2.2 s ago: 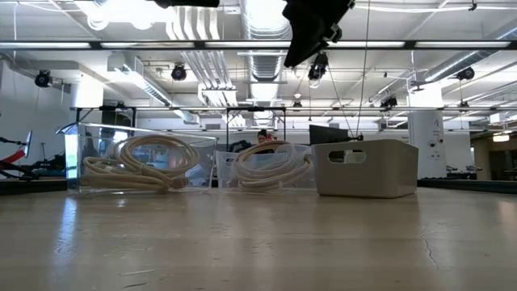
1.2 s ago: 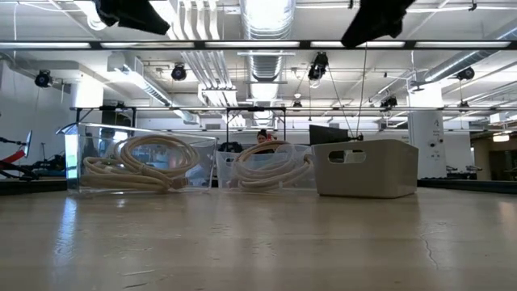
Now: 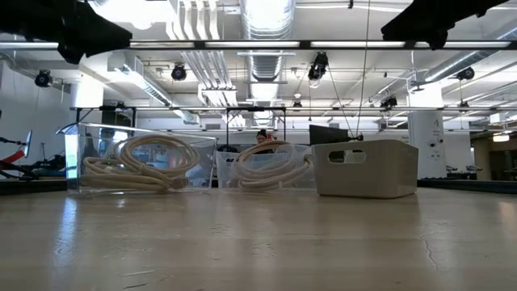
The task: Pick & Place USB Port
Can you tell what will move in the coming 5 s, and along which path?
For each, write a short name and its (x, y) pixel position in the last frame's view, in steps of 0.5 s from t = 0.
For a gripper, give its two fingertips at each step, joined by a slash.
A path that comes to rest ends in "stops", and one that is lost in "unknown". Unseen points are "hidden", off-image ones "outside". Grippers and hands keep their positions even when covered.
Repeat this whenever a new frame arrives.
robot's left gripper: (129, 45)/(131, 40) (124, 38)/(123, 31) (126, 51)/(125, 46) (128, 62)/(127, 58) (129, 70)/(128, 66) stops
robot's right gripper: (381, 34)/(383, 39) (393, 32)/(394, 38) (405, 20)/(402, 27) (407, 26)/(404, 31) (398, 44)/(395, 50) (396, 66)/(393, 72) (396, 83)/(394, 87) stops

